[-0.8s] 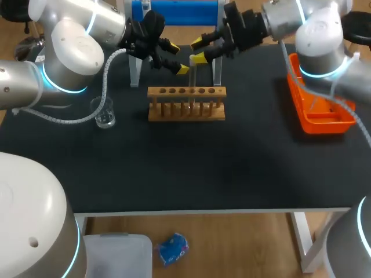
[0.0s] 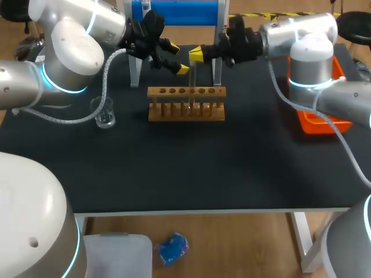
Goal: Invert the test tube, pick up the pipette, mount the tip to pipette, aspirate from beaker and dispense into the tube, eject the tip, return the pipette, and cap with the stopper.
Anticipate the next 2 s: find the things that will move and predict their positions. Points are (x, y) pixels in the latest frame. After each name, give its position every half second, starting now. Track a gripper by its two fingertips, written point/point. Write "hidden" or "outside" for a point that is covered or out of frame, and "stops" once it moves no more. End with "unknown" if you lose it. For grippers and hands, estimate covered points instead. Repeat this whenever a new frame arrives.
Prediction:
robot's right gripper: (187, 56)/(187, 56) (184, 56)/(184, 56) (183, 57)/(183, 57) (185, 50)/(185, 50) (205, 47)/(203, 39)

